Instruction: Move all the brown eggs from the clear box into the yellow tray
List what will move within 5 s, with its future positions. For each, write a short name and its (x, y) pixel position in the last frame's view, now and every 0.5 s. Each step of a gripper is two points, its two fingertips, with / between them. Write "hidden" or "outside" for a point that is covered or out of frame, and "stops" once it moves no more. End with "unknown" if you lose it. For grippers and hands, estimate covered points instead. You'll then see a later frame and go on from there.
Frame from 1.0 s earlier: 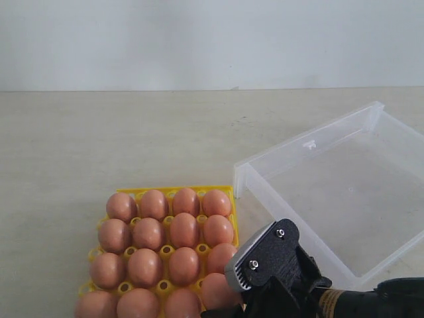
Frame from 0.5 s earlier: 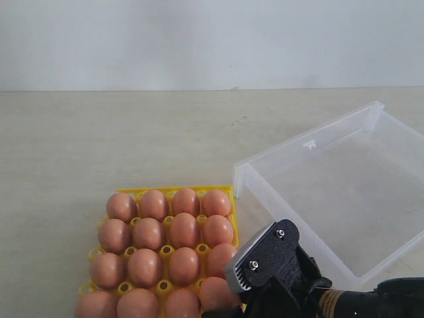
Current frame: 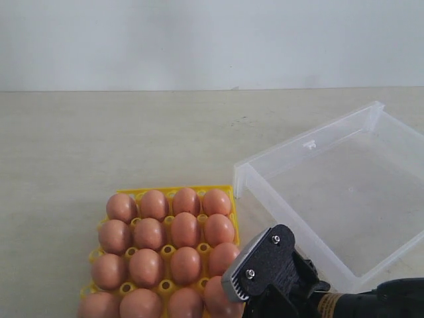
brown egg: (223, 299) (228, 296) (232, 293) stops
robot's right gripper: outside/(236, 294) outside/(239, 292) (228, 291)/(262, 248) (376, 76)/(378, 76) outside outside outside outside outside outside outside

